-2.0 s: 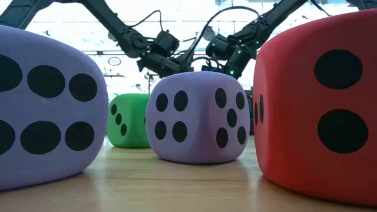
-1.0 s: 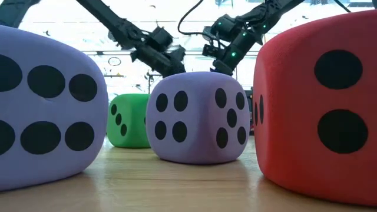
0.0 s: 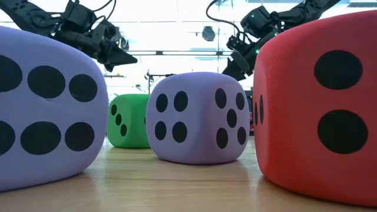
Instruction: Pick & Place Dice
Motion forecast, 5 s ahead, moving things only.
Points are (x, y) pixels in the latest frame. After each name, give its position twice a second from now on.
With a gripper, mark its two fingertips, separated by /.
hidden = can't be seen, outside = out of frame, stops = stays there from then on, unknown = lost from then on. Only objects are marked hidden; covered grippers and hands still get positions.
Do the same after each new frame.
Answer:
robot's left gripper: (137, 59)/(137, 59) (139, 53)/(139, 53) (136, 57)/(136, 57) (136, 58)/(136, 58) (137, 56)/(137, 55) (137, 56)/(137, 56) (138, 53)/(138, 53) (140, 51)/(140, 51) (140, 51)/(140, 51) (138, 56)/(138, 56) (139, 54)/(139, 54)
robot's right gripper: (214, 83)/(221, 85) (216, 86)/(223, 91) (225, 96)/(230, 95) (228, 96)/(228, 96) (229, 98)/(229, 98) (238, 110)/(238, 110) (227, 104)/(227, 104) (223, 113)/(223, 113) (224, 107)/(224, 107) (215, 71)/(215, 71) (237, 81)/(237, 81)

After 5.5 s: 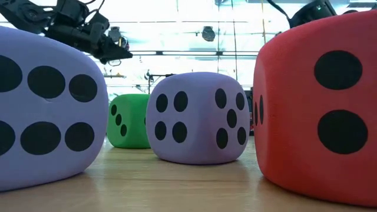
robot's left gripper: (132, 54)/(132, 53) (128, 46)/(128, 45) (124, 57)/(124, 57) (126, 51)/(126, 50) (127, 49)/(127, 49) (127, 49)/(127, 49) (127, 47)/(127, 47) (128, 43)/(128, 43) (123, 49)/(123, 49) stops
robot's right gripper: (247, 97)/(247, 97) (246, 91)/(246, 91) (249, 89)/(249, 89) (252, 70)/(252, 70) (253, 75)/(253, 75) (238, 63)/(238, 63) (261, 15)/(256, 44) outside outside/(338, 17) outside/(316, 12) outside/(278, 30)

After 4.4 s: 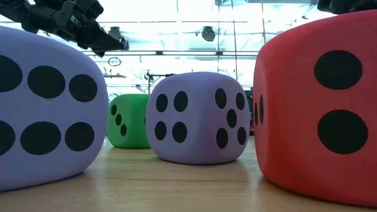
red foam die: (349, 110) (349, 110) (340, 105) (324, 105) (319, 116) (321, 117) (324, 117) stops
robot's left gripper: (125, 45)/(125, 45) (125, 45)/(125, 45) (127, 40)/(126, 40) (127, 37)/(127, 37) (128, 37)/(128, 36) (125, 34)/(125, 34) (124, 34)/(124, 33) (128, 31)/(128, 31) (128, 31)/(128, 31) (129, 28)/(129, 28) (130, 26)/(129, 26)
robot's right gripper: outside/(322, 8) outside/(286, 25) (290, 5)/(278, 61) (318, 133)/(307, 127) (297, 117)/(296, 112) (281, 66)/(280, 80) (275, 16)/(272, 47) (296, 46)/(289, 68) (294, 49)/(287, 74) (293, 35)/(291, 71) (300, 53)/(293, 82)

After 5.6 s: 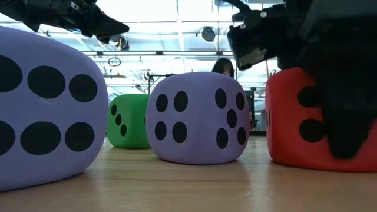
red foam die: (327, 118) (290, 102) (254, 86) (217, 69) hidden hidden hidden hidden hidden hidden hidden
robot's left gripper: (129, 27)/(129, 27) (128, 32)/(128, 32) (130, 24)/(130, 24) (132, 41)/(132, 41) (154, 70)/(154, 70) (171, 78)/(171, 78) (187, 80)/(187, 80) (185, 98)/(185, 98) (185, 79)/(185, 79) (183, 86)/(183, 86) (180, 83)/(180, 83)
robot's right gripper: (343, 156)/(312, 151) (321, 91)/(294, 106) (236, 50)/(238, 56) (211, 85)/(211, 84) (200, 107)/(198, 103) (186, 99)/(186, 96) (185, 99)/(185, 98) (183, 97)/(183, 95) (183, 96)/(184, 96) (186, 92)/(189, 91) (203, 55)/(206, 60)

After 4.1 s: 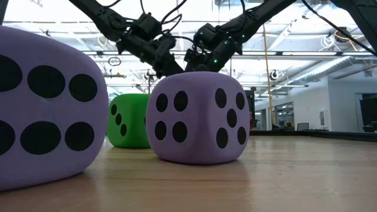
robot's left gripper: (187, 76)/(187, 76) (182, 88)/(182, 88) (176, 68)/(176, 68) (143, 48)/(143, 48) (132, 47)/(132, 47) (132, 46)/(132, 46) (132, 46)/(132, 46) (132, 48)/(132, 48) (132, 49)/(132, 49) (132, 51)/(132, 50) (131, 52)/(131, 52)
robot's right gripper: (182, 95)/(183, 95) (190, 87)/(192, 86) (206, 48)/(208, 52) (214, 37)/(214, 38) (235, 27)/(235, 28) (233, 48)/(233, 50) (201, 43)/(198, 54) (195, 41)/(181, 67) (211, 36)/(177, 57) (207, 51)/(168, 69) (209, 93)/(167, 108)

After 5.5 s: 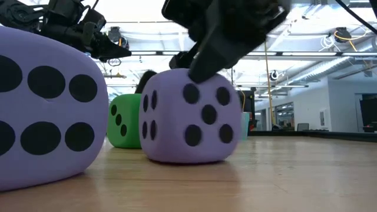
purple foam die: (191, 116) (179, 45) (188, 55) (204, 87) (203, 95) (204, 88) (212, 94) (222, 110) (229, 123) (225, 123) (223, 124)
robot's left gripper: (132, 52)/(132, 52) (133, 45)/(133, 45) (133, 46)/(132, 46) (132, 47)/(132, 47) (133, 46)/(133, 46) (133, 46)/(133, 46) (133, 46)/(133, 46) (133, 48)/(133, 48) (132, 49)/(132, 49) (133, 45)/(133, 44) (140, 53)/(140, 53)
robot's right gripper: (192, 105)/(174, 117) (169, 7)/(166, 31) (184, 47)/(188, 54) (200, 79)/(205, 80) (200, 90)/(204, 91) (201, 81)/(205, 82) (213, 89)/(216, 93) (221, 110)/(223, 110) (220, 115)/(222, 114) (219, 106)/(221, 104) (216, 102)/(219, 97)

